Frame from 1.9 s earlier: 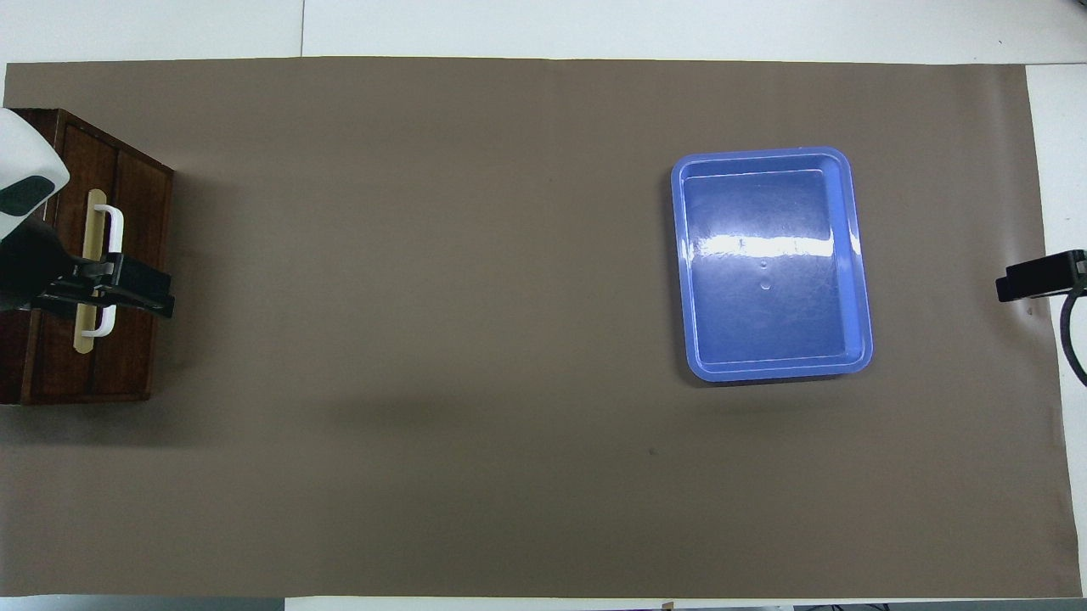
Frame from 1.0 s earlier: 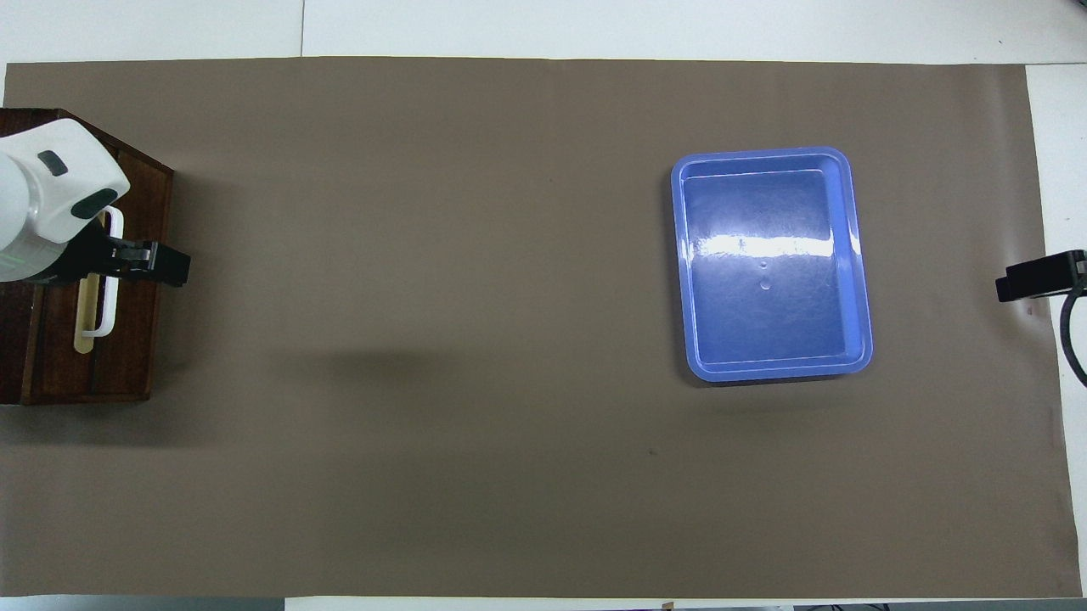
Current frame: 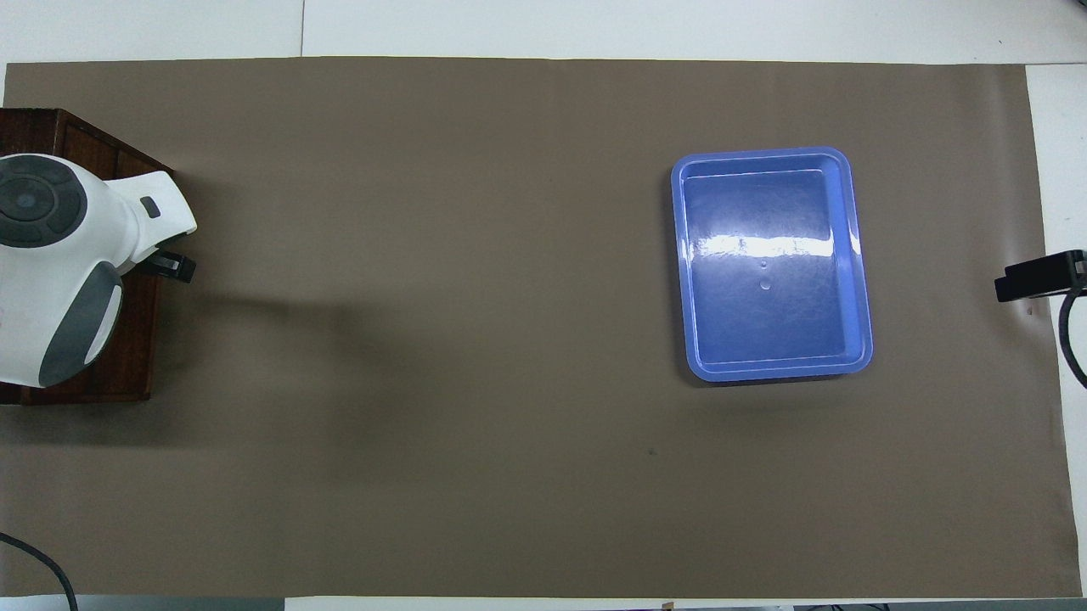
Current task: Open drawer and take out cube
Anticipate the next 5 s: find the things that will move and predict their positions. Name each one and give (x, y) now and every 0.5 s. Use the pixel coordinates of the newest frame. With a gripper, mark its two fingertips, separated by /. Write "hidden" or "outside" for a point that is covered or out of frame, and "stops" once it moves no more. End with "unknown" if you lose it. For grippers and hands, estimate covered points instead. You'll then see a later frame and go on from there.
wooden drawer with white handle: (82, 263) (88, 263) (94, 263) (102, 263) (120, 263) (134, 263) stops
robot's left gripper: (164, 266)/(84, 244) (175, 280)/(99, 258) (183, 277)/(108, 254) (251, 272)/(178, 255) (308, 275)/(236, 268) (304, 270)/(229, 266) (199, 213)/(118, 246) (109, 224)/(66, 294) (115, 261)/(102, 333) (123, 266)/(124, 332) (118, 268)/(120, 309)
robot's right gripper: outside/(1006, 288) outside/(1006, 289) outside/(1002, 295) outside/(1002, 296) outside/(1002, 296) outside/(1002, 296) outside/(1002, 296) outside/(1002, 297) (1072, 285)/(987, 311) (993, 282)/(936, 335) (887, 302)/(865, 380)

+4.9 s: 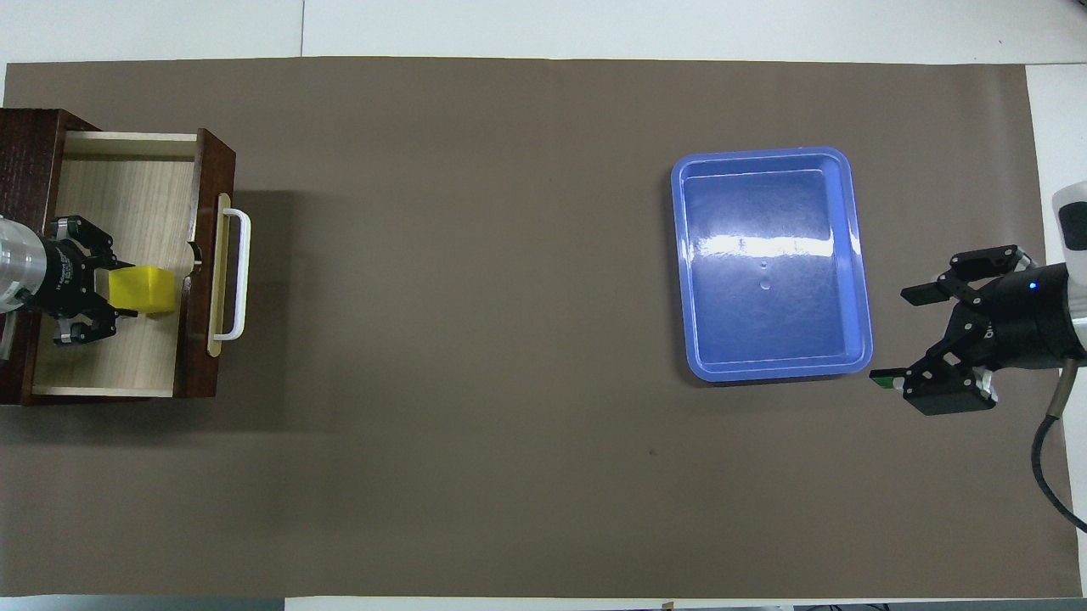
yellow cube: (141, 289) (132, 268) (294, 279) (450, 312) (497, 338) (521, 356) (527, 362) hidden hidden hidden hidden
robot's left gripper: (121, 270)/(123, 311) (102, 242)/(106, 289) (327, 268)/(336, 314) (423, 290)/(438, 333) (489, 329)/(503, 371) (496, 331)/(511, 373) (508, 338)/(522, 381) stops
robot's right gripper: (905, 299)/(877, 374) (799, 320)/(799, 405) (697, 350)/(720, 435) (624, 338)/(646, 415) (579, 340)/(593, 416) (563, 329)/(576, 403) (546, 323)/(558, 398) (538, 322)/(550, 396) (531, 331)/(542, 395) (529, 339)/(537, 384) (526, 336)/(534, 382)

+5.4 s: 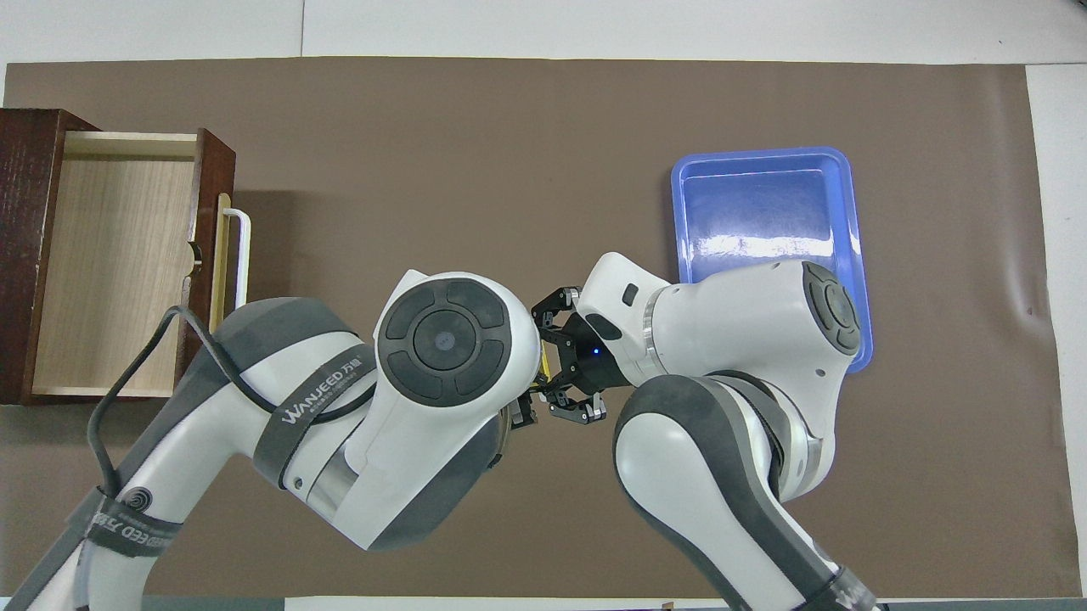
wooden drawer with white handle: (134, 263) (134, 263) (134, 263) (121, 263) (98, 263) (86, 263) stops
yellow cube: (523, 358) (523, 358) (568, 329) (662, 288) (762, 258) (799, 254) (786, 270) stops
robot's left gripper: (497, 321)/(519, 390) (377, 261)/(393, 337) (290, 233)/(284, 303) (206, 217)/(200, 286) (120, 214)/(123, 284) (73, 219)/(82, 289) (74, 210)/(52, 287) (158, 258)/(79, 310) (169, 301)/(81, 326) (162, 307)/(70, 326) (161, 310)/(69, 325)
robot's right gripper: (520, 340)/(528, 384) (519, 336)/(527, 380) (538, 321)/(545, 366) (716, 245)/(714, 287) (802, 229)/(795, 268) (794, 240)/(788, 278) (781, 255)/(780, 290) (774, 252)/(775, 287) (780, 240)/(781, 297) (774, 232)/(776, 293) (810, 178)/(805, 250)

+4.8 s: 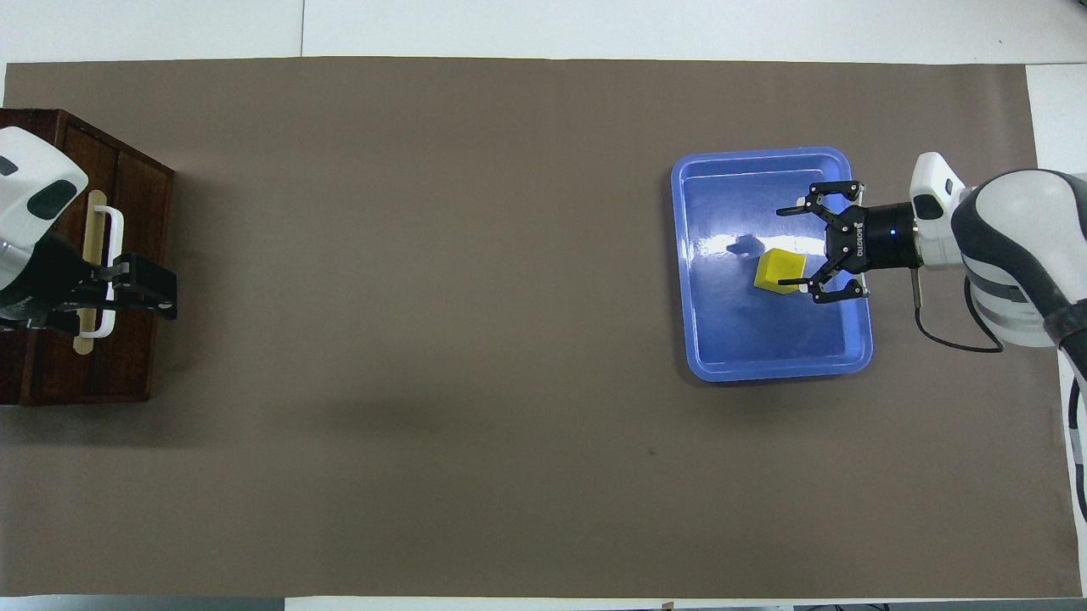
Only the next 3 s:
robot's left gripper: (162, 310)/(70, 326) (163, 310)/(71, 325) (169, 295)/(77, 310) (170, 292)/(79, 307) (167, 288)/(76, 293) (165, 280)/(75, 282) (161, 280)/(71, 282)
robot's right gripper: (787, 192)/(785, 260) (850, 166)/(837, 239) (950, 192)/(904, 261) (1054, 252)/(965, 279) (1038, 277)/(945, 276) (1032, 272)/(941, 271) (1065, 295)/(967, 293)

